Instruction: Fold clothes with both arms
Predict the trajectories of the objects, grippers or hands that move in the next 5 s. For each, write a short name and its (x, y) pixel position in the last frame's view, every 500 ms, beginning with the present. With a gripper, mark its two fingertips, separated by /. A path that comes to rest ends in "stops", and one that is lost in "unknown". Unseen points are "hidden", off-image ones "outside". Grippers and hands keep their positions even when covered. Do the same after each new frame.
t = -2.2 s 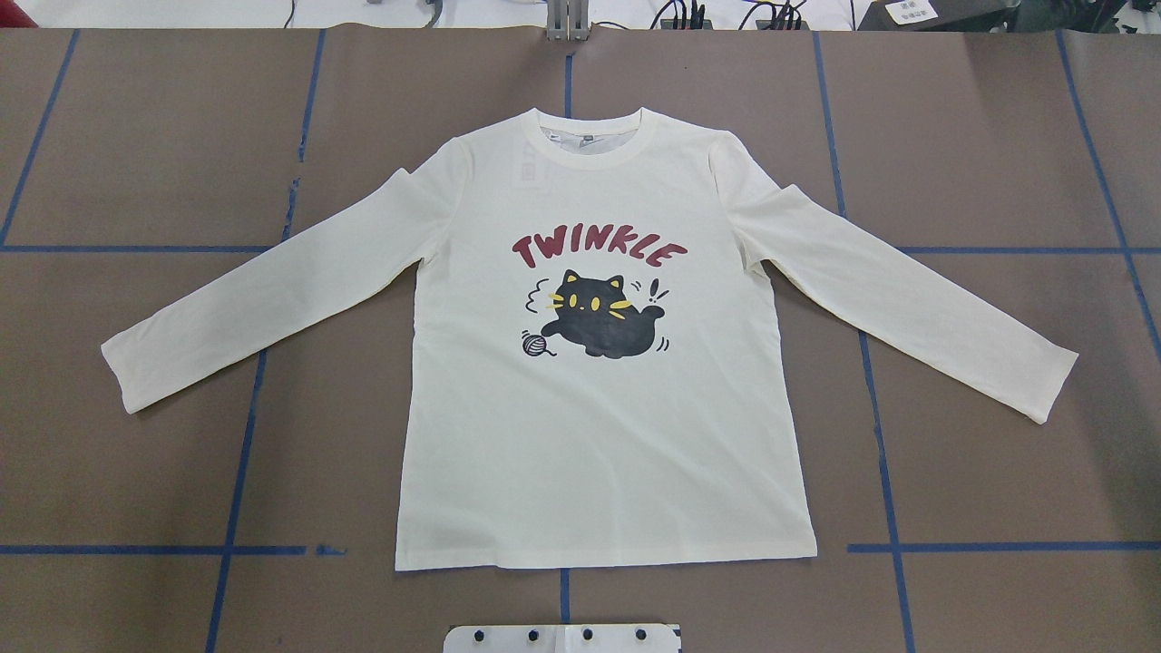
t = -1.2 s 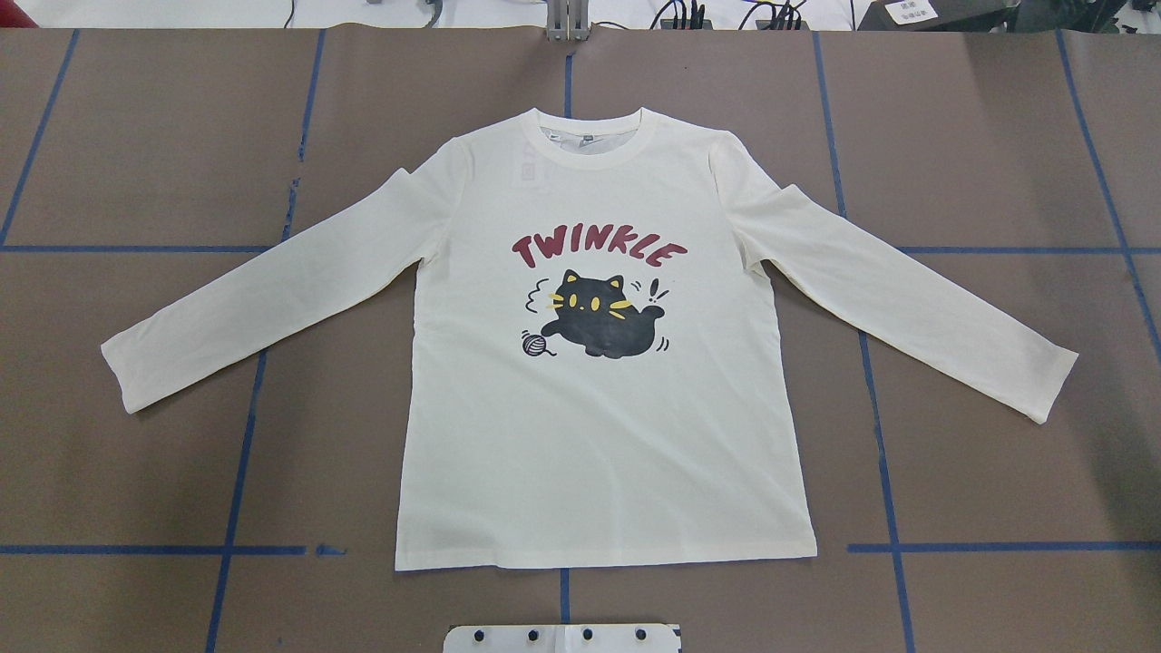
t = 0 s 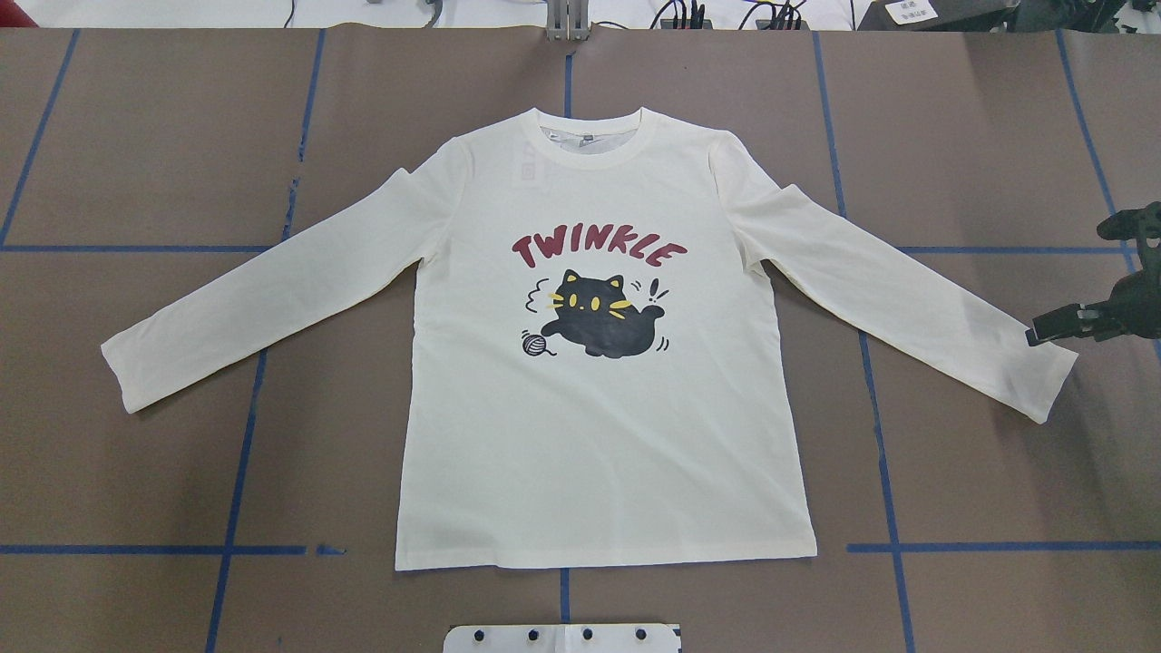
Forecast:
white long-sleeve cat shirt: (595, 339) (595, 339) (595, 339) (595, 339) (596, 340) (597, 341) (592, 340) (576, 338) (558, 336) (548, 339) (546, 341)
robot's right gripper: (1030, 349)/(1092, 345) (1034, 382)/(1094, 380) (1031, 390)/(1092, 387) (1033, 389)/(1087, 386) (1037, 388)/(1072, 386) (1046, 383)/(1047, 382) (1021, 349)/(1022, 349) (901, 241)/(902, 242) (734, 112)/(735, 113) (557, 118)/(559, 118) (500, 170)/(501, 171)

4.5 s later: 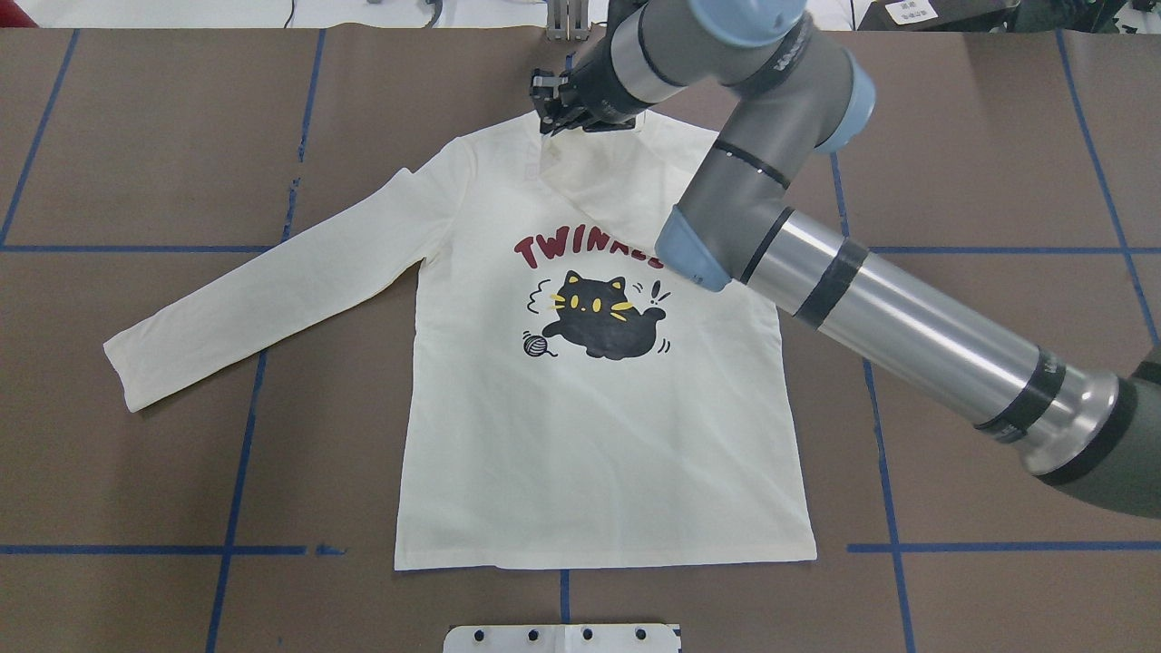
robot's left gripper: outside outside outside outside outside outside outside/(33, 262) (51, 322)/(120, 304) (66, 344)/(135, 328) (95, 361)/(162, 345) (86, 368)/(152, 352)
robot's right gripper: (551, 123)/(553, 124) (497, 171)/(498, 171) (418, 178)/(453, 183) (407, 184)/(476, 193) (489, 163)/(561, 176) (581, 177)/(656, 186) (670, 172)/(746, 180) (773, 181)/(853, 180) (801, 203)/(881, 201) stops

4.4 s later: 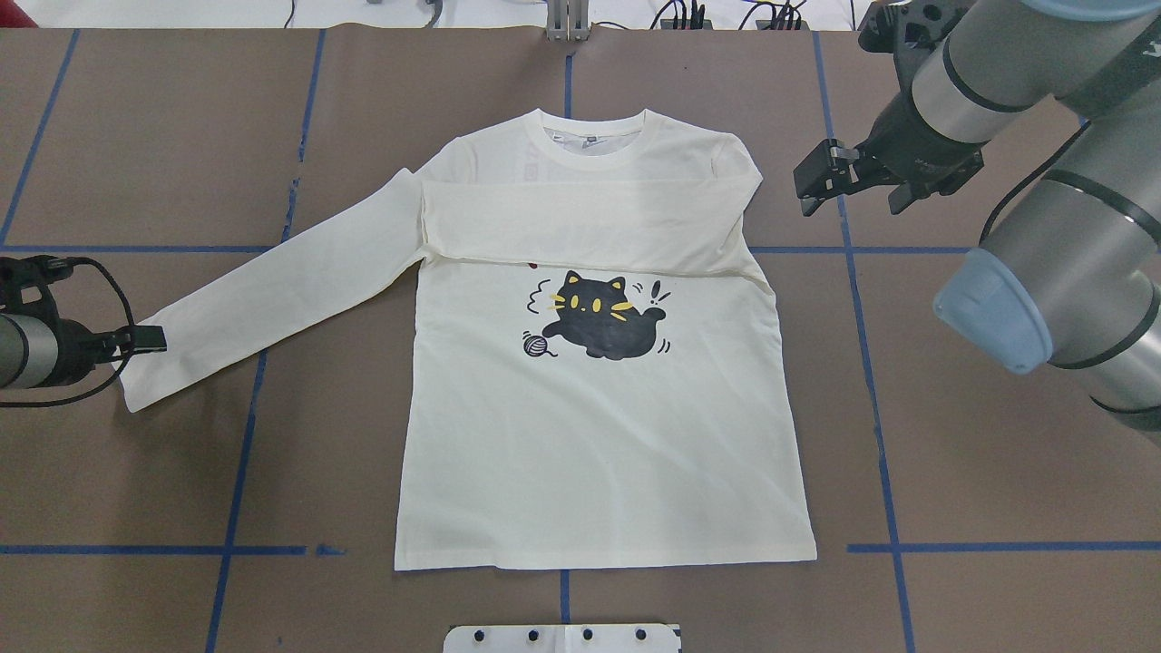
white long-sleeve cat shirt: (546, 343) (546, 343) (546, 343) (546, 343) (546, 343) (546, 343) (546, 343) (551, 343) (563, 343) (575, 344) (588, 344)
robot's left gripper: (92, 360)/(159, 344) (90, 366)/(156, 350) (83, 371)/(147, 355) (88, 372)/(149, 358) (95, 375)/(152, 361) (111, 372)/(146, 364) (132, 367)/(135, 366) (168, 356)/(170, 355) (276, 283)/(278, 282) (411, 180)/(414, 179) (582, 95)/(585, 93)
robot's right gripper: (807, 209)/(887, 207) (805, 210)/(886, 207) (805, 210)/(885, 208) (805, 210)/(885, 208) (807, 209)/(887, 207) (806, 208)/(887, 206) (808, 208)/(889, 206) (828, 220)/(908, 219) (918, 255)/(999, 248) (981, 275)/(1061, 267) (990, 277)/(1070, 270)

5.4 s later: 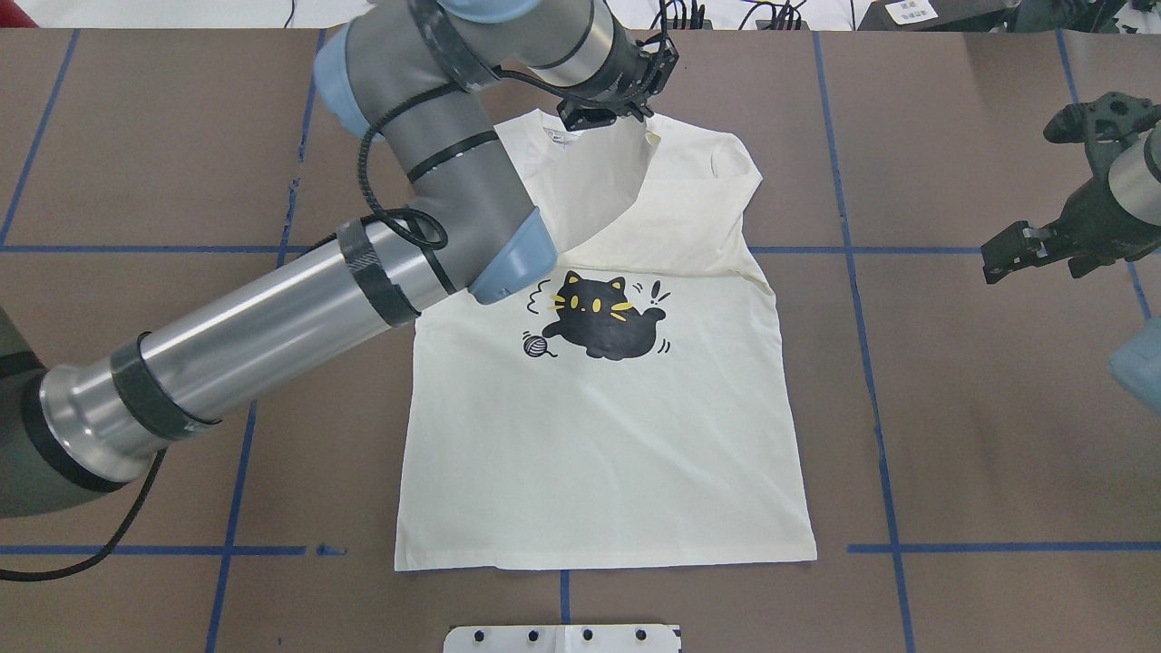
robot's left gripper: (643, 114)/(645, 113) (688, 180)/(690, 179) (727, 212)/(729, 211) (734, 222)/(741, 218) (725, 238)/(777, 217) (659, 253)/(727, 235) (482, 285)/(552, 280) (371, 299)/(449, 304) (361, 299)/(442, 305) stops
robot's right gripper: (990, 277)/(1069, 271) (988, 277)/(1067, 271) (986, 276)/(1064, 271) (982, 275)/(1060, 270) (972, 267)/(1049, 262) (909, 281)/(982, 282) (798, 370)/(869, 378) (741, 479)/(812, 491) (766, 521)/(836, 532) (772, 526)/(838, 538) (786, 535)/(815, 540)

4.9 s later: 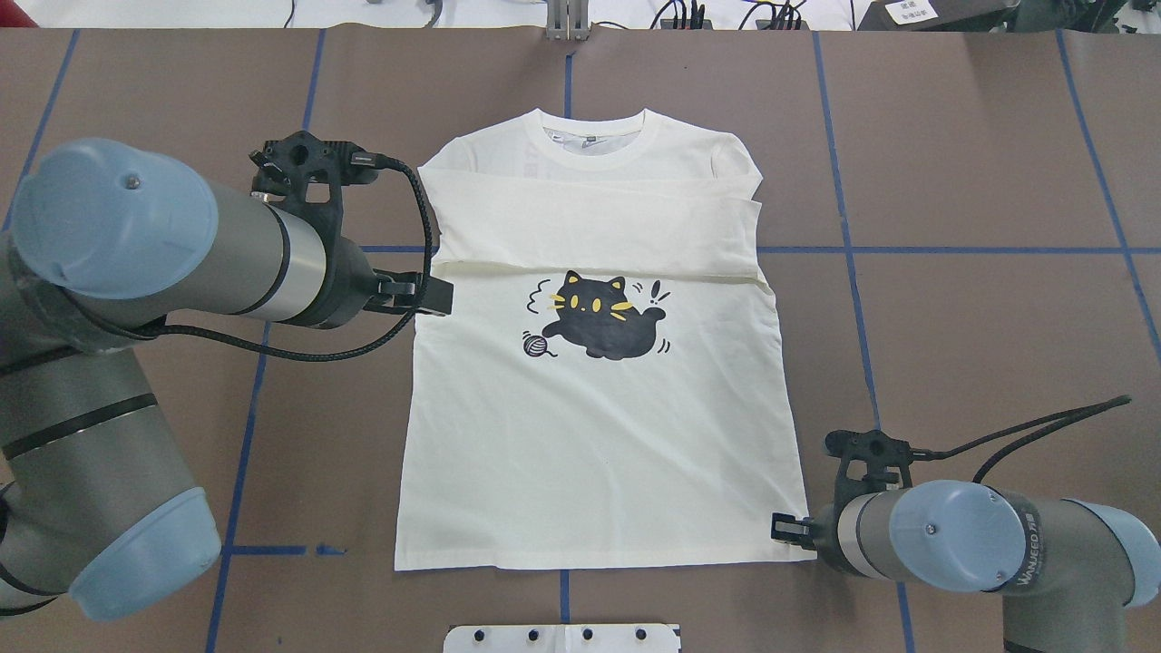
white long-sleeve cat shirt: (599, 346) (602, 351) (600, 352) (599, 352) (599, 352) (599, 352) (599, 352) (599, 352) (599, 352) (595, 355) (599, 408)
robot's left gripper: (360, 298)/(440, 304) (357, 301)/(438, 306) (341, 347)/(420, 341) (366, 505)/(439, 484) (375, 565)/(440, 546) (380, 566)/(436, 549) (382, 565)/(434, 550) (387, 565)/(432, 552) (409, 560)/(411, 560) (395, 559)/(396, 558) (371, 574)/(372, 574)
robot's right gripper: (785, 534)/(817, 540) (796, 539)/(798, 539) (784, 536)/(785, 536) (772, 531)/(774, 532) (770, 526)/(771, 526) (770, 521)/(772, 522) (772, 516)/(773, 517) (773, 513)/(774, 514) (774, 511)/(775, 511) (779, 511)/(780, 511) (810, 565)/(812, 565)

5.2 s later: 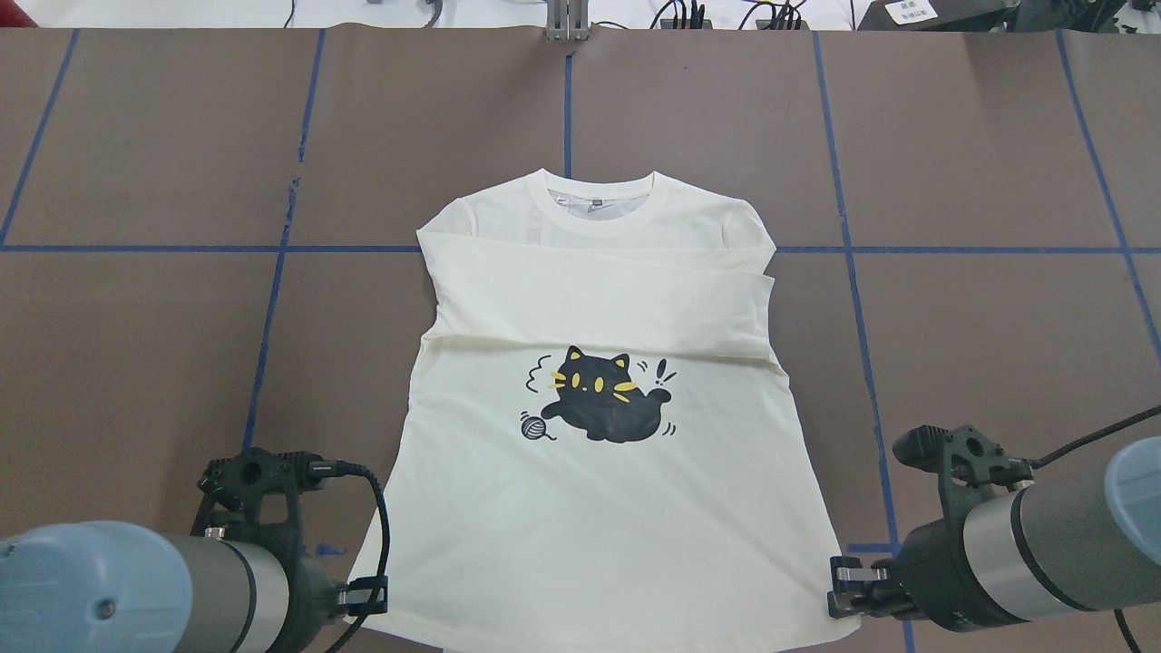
white long-sleeve cat shirt: (600, 432) (600, 434) (598, 377) (596, 332) (595, 313) (596, 308) stops
robot's left gripper: (355, 594)/(357, 594) (351, 622)/(353, 622) (353, 490)/(355, 490) (355, 336)/(357, 336) (391, 253)/(393, 253) (394, 228)/(396, 228) (400, 224)/(401, 224) (417, 215)/(418, 215) (400, 213)/(439, 205) (385, 211)/(453, 196) (379, 213)/(448, 197)
robot's right gripper: (829, 600)/(831, 601) (828, 583)/(830, 584) (811, 435)/(812, 436) (800, 309)/(802, 309) (772, 247)/(773, 248) (777, 227)/(779, 227) (777, 219)/(778, 220) (768, 215)/(769, 216) (756, 216)/(781, 223) (766, 293)/(829, 309) (753, 382)/(819, 392)

